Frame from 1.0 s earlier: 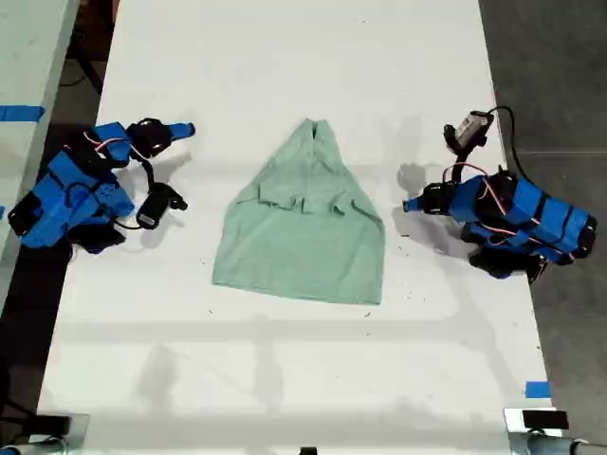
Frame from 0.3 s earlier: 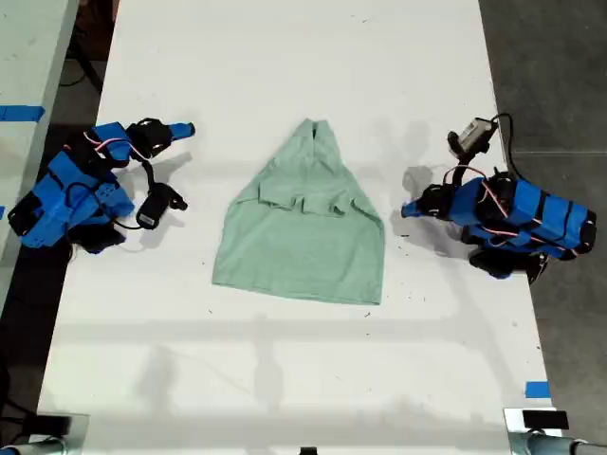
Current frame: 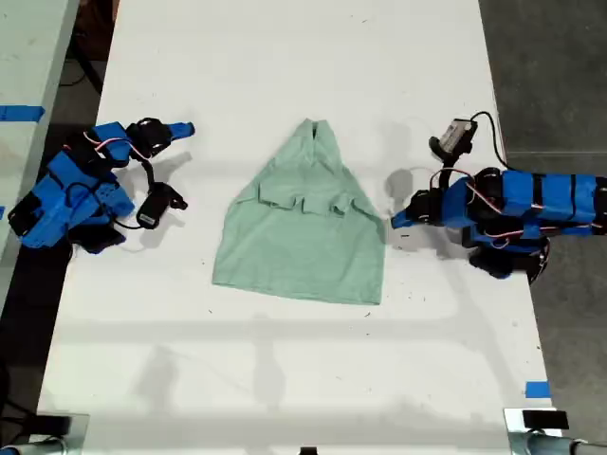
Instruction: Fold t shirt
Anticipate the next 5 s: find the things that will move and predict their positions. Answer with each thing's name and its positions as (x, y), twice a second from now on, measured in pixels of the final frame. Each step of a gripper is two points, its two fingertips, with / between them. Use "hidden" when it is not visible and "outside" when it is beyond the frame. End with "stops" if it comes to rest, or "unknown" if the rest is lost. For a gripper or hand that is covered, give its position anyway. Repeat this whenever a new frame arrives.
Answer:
light green shirt: (303, 228) (303, 228) (312, 230) (308, 226) (301, 226) (300, 226) (301, 226) (300, 227) (296, 229) (291, 233) (289, 234)
robot's right gripper: (395, 227)/(392, 226) (381, 243)/(366, 240) (388, 236)/(387, 236) (365, 211)/(365, 211) (311, 223)/(309, 223) (322, 209)/(319, 209) (373, 230)/(369, 231) (365, 243)/(345, 247) (355, 260)/(337, 264) (330, 265)/(313, 271) (374, 229)/(359, 231)

